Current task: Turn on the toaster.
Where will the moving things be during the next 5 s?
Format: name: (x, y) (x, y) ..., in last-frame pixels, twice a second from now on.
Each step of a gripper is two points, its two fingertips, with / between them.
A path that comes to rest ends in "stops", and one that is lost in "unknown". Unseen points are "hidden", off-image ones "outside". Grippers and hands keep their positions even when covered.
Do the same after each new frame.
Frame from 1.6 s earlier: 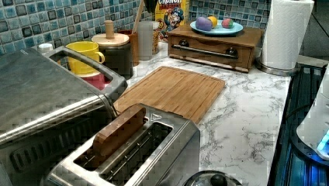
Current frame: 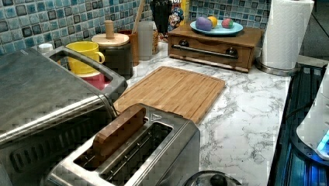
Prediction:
brown toast slice: (119, 138) (119, 138) (119, 138) (119, 138) (119, 138) (119, 138) (119, 142) (118, 146) (116, 152) (115, 156) (115, 156)
black robot gripper: (162, 39)/(164, 38) (169, 56)/(172, 54) (176, 73)/(179, 71) (184, 89)/(186, 86) (178, 97)/(180, 95) (175, 104)/(178, 102) (179, 118)/(181, 116) (177, 122)/(179, 119) (175, 129)/(177, 127) (174, 133)/(176, 131) (174, 134)/(176, 131)

